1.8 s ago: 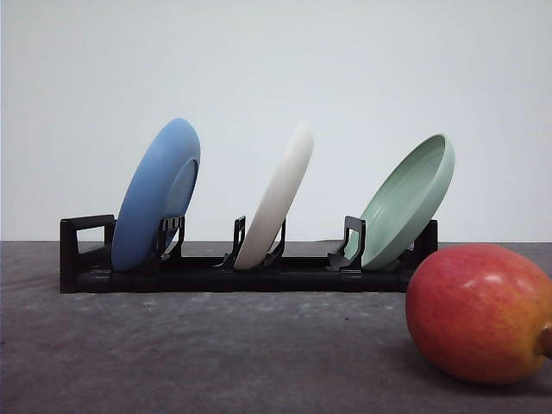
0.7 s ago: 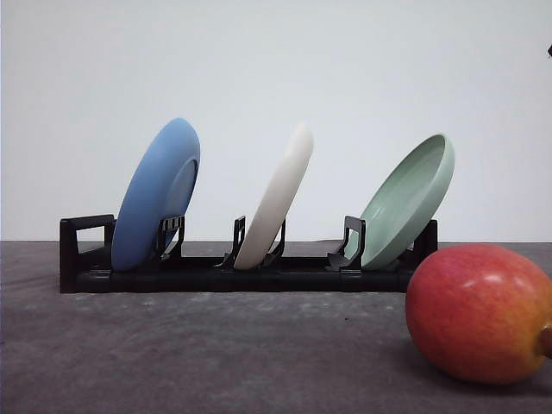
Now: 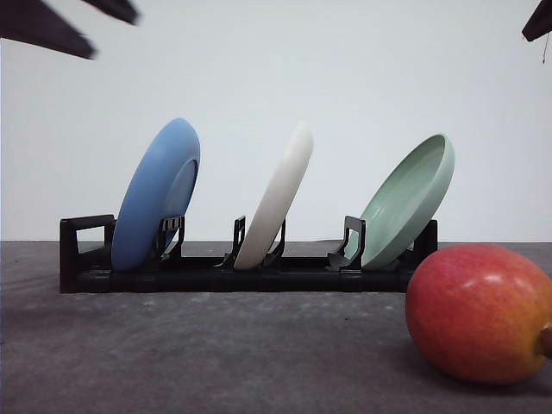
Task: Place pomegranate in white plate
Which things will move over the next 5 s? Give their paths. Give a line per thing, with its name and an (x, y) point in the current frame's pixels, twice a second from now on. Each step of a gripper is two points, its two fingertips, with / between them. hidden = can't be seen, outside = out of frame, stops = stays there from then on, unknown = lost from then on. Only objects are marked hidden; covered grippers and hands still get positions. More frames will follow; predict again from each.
white plate: (273, 197) (273, 197) (273, 197) (273, 196) (269, 188) (255, 87) (215, 57) (168, 130) (176, 251) (181, 333) (180, 336)
left gripper: (93, 55)/(136, 21) (232, 111)/(281, 101) (276, 169)/(324, 171) (280, 175)/(306, 180) (276, 149)/(300, 154) (254, 28)/(281, 30) outside (160, 110)/(187, 109) (149, 262)/(169, 273) (153, 294)/(176, 303) (103, 134)/(145, 120)

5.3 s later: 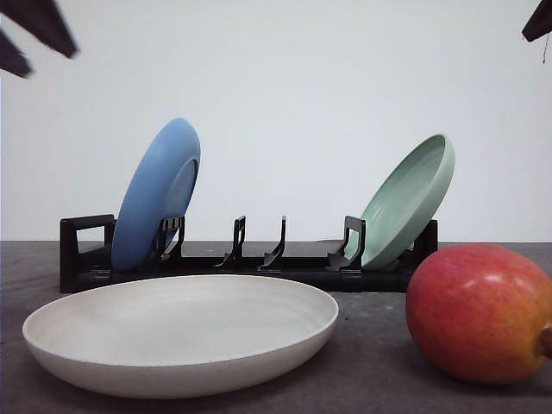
red pomegranate: (483, 313) (483, 313) (483, 313) (483, 313) (486, 313) (402, 249) (293, 226) (233, 266) (213, 289) stops
left gripper: (28, 74)/(73, 54) (0, 97)/(3, 80) (0, 91)/(6, 78) (0, 91)/(6, 78) (0, 91)/(6, 78) (0, 91)/(6, 78) (0, 91)/(5, 78) (0, 92)/(4, 79) stops
right gripper: (524, 35)/(529, 40) (524, 41)/(532, 46) (487, 163)/(550, 190) (423, 265)/(531, 268) (428, 323)/(528, 306) (348, 253)/(450, 245) (240, 230)/(345, 226) (181, 276)/(286, 266) (157, 294)/(265, 285) (206, 244)/(306, 249) (278, 176)/(361, 197)

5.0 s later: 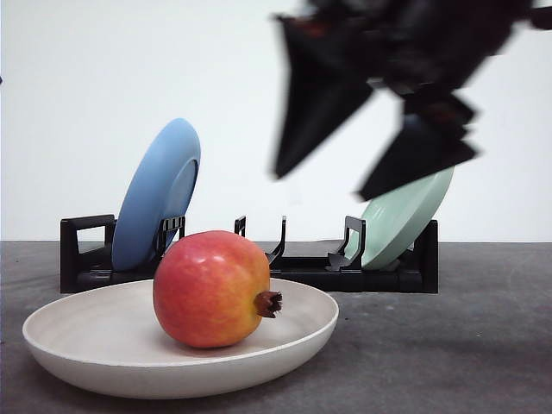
right gripper: (278, 176)/(361, 197) (394, 157)/(469, 184) (479, 152)/(520, 170) (496, 156)/(503, 161) (494, 154)/(501, 160) (492, 152)/(499, 157) (492, 152)/(499, 157) (492, 152)/(499, 157) outside outside outside

